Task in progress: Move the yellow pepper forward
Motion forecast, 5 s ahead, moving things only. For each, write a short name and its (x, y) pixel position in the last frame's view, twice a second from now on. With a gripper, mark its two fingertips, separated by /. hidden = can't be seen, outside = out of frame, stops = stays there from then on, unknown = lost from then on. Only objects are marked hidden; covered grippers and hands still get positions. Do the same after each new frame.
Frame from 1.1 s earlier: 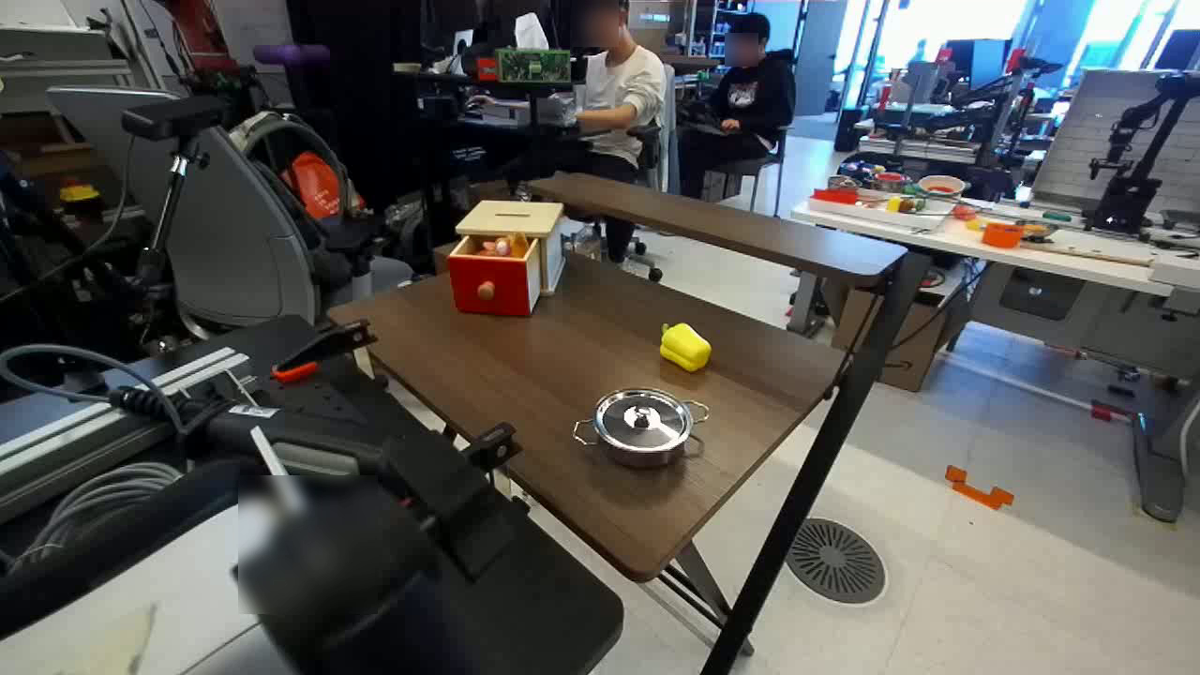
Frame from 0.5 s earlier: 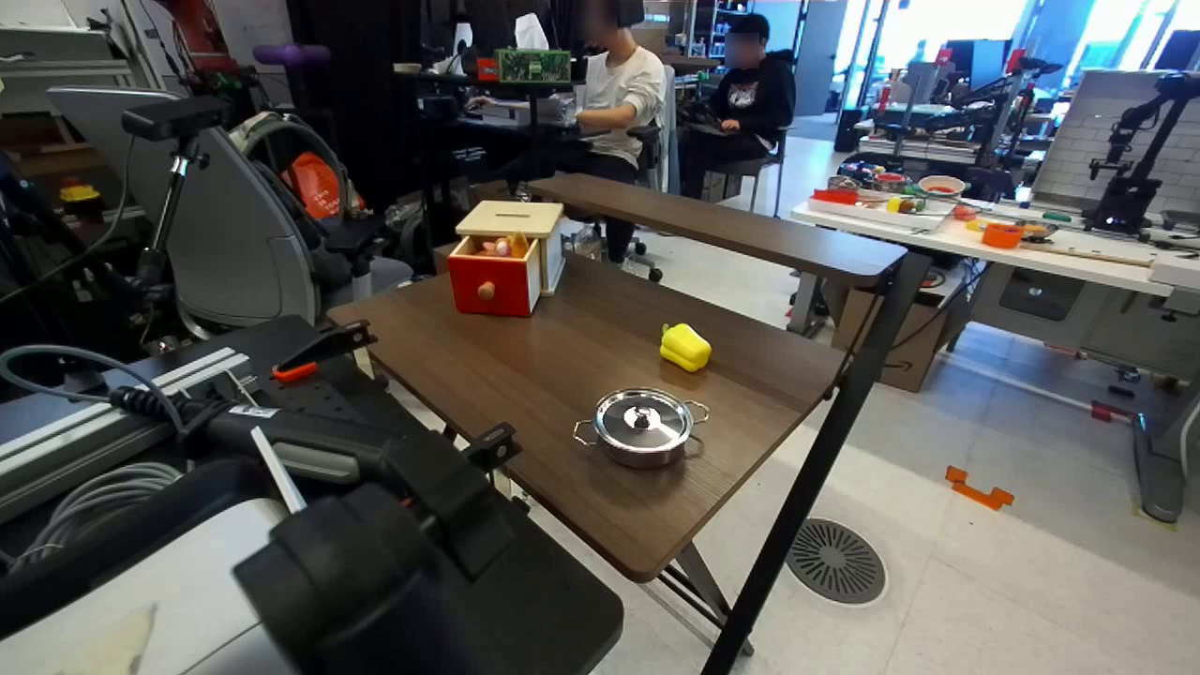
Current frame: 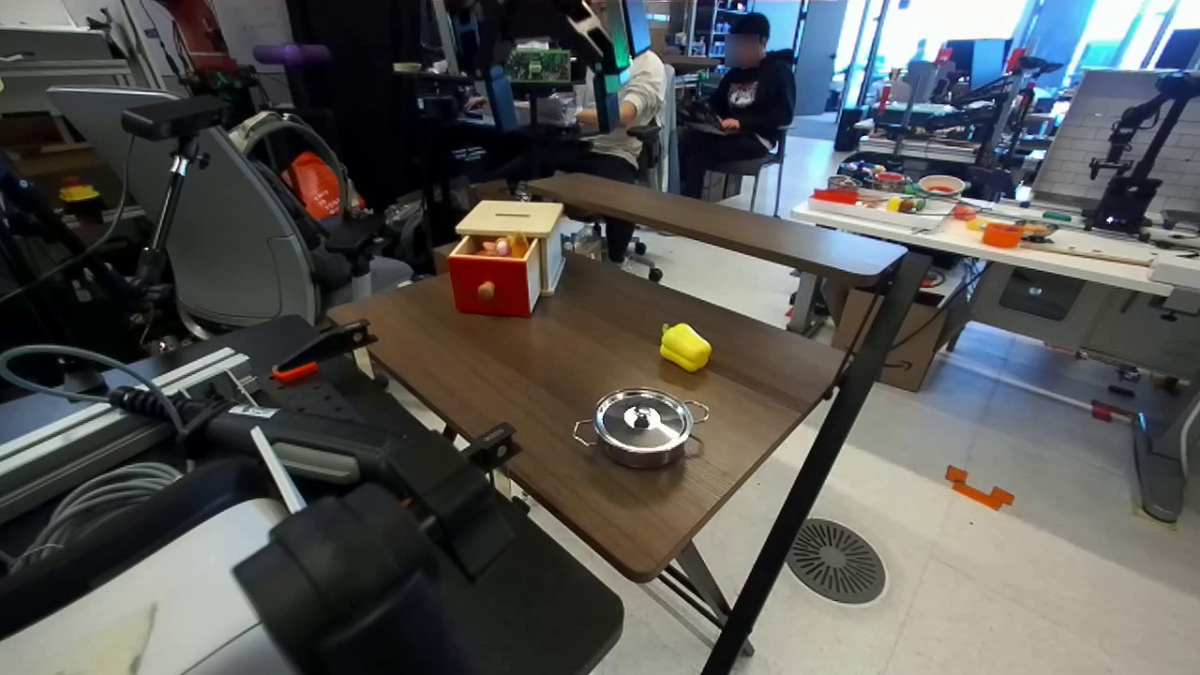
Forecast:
yellow pepper: (684, 347) (684, 347) (684, 347) (684, 347) (684, 347) (692, 346) (646, 314) (573, 268) (499, 221) (416, 269) (416, 307)
gripper: (610, 130)/(515, 130) (652, 221)/(567, 224) (695, 290)/(622, 297) (709, 322)/(641, 327) (712, 337)/(655, 342) (705, 344)/(669, 347) (716, 311)/(678, 315) (657, 236)/(614, 243) (520, 214)/(478, 222) (432, 264)/(390, 272) (430, 300)/(390, 309)

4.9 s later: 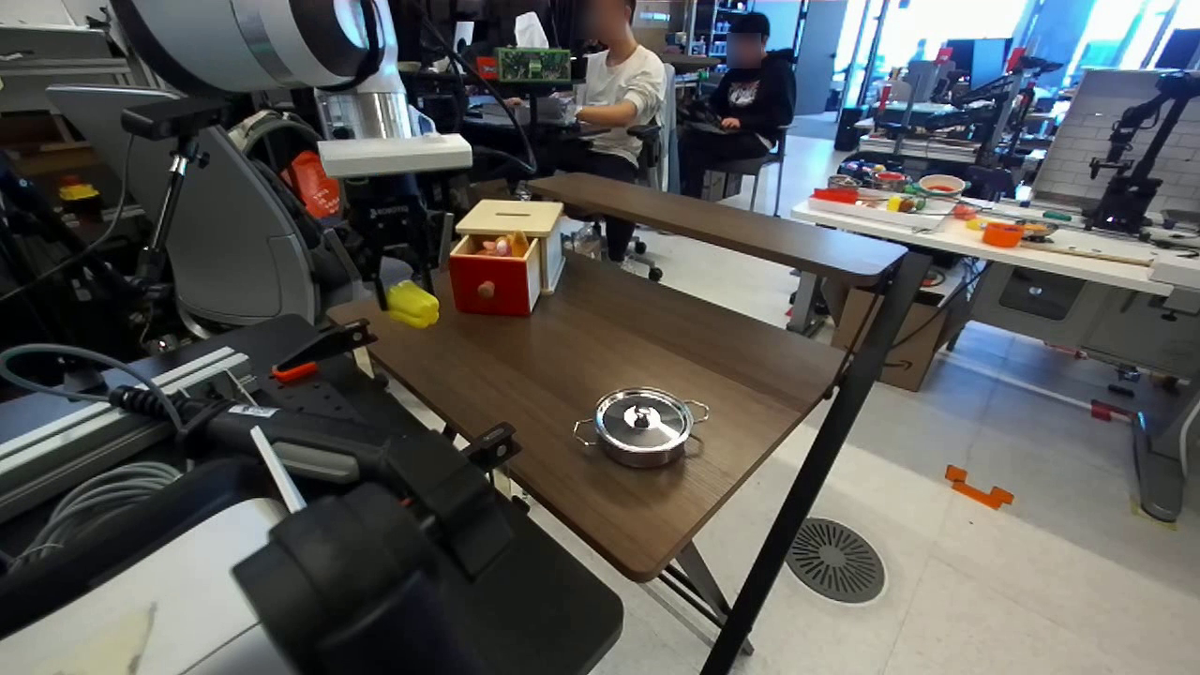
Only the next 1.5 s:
yellow pepper: (413, 304) (437, 328) stops
gripper: (428, 296)/(387, 305) (453, 321)/(415, 331) (470, 323)/(421, 336) (499, 292)/(434, 307)

